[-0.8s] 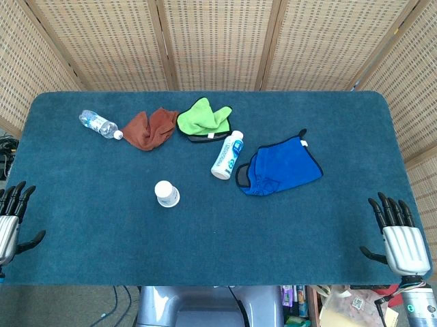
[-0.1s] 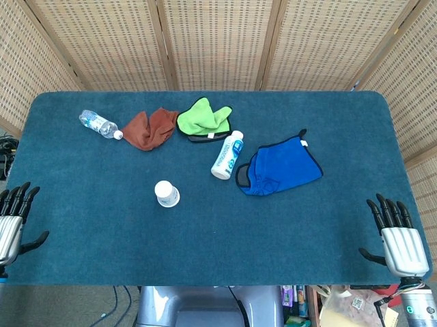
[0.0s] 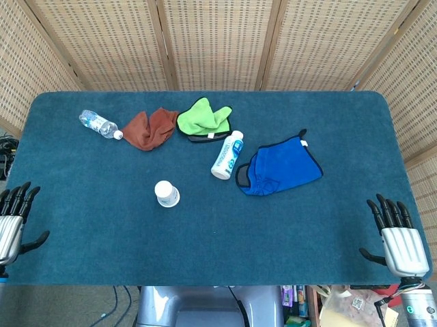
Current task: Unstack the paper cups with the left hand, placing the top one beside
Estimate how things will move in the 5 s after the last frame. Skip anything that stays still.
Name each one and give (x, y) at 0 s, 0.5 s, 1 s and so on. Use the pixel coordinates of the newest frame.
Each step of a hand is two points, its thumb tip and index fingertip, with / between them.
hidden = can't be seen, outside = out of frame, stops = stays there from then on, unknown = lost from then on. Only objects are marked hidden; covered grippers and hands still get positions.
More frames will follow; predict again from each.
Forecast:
left robot hand: (48, 232)/(40, 187) (57, 231)/(48, 187) (81, 211)/(83, 173) (117, 196)/(123, 163) (156, 198)/(161, 171) (162, 197)/(167, 172) (163, 199)/(167, 174) (163, 201)/(167, 177) (164, 199)/(167, 178) (161, 197)/(164, 175) (154, 200)/(157, 179)
right robot hand: (360, 249)/(368, 200) (361, 249)/(369, 200) (358, 250)/(366, 201) (358, 249)/(367, 200) (360, 249)/(370, 200) (365, 247)/(378, 198) (366, 247)/(379, 198) stops

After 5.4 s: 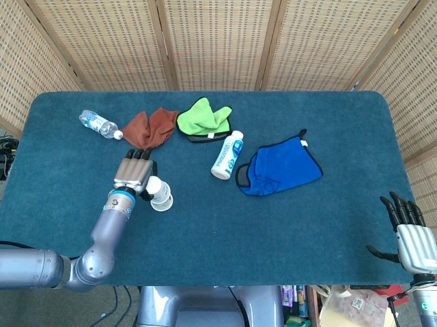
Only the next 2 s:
white paper cup: (158, 188) (137, 184) (122, 189) (122, 199) (125, 201)
left robot hand: (152, 197)/(155, 176) (132, 192)/(135, 170) (118, 196)/(120, 175) (118, 204)/(122, 177) (119, 205)/(126, 167)

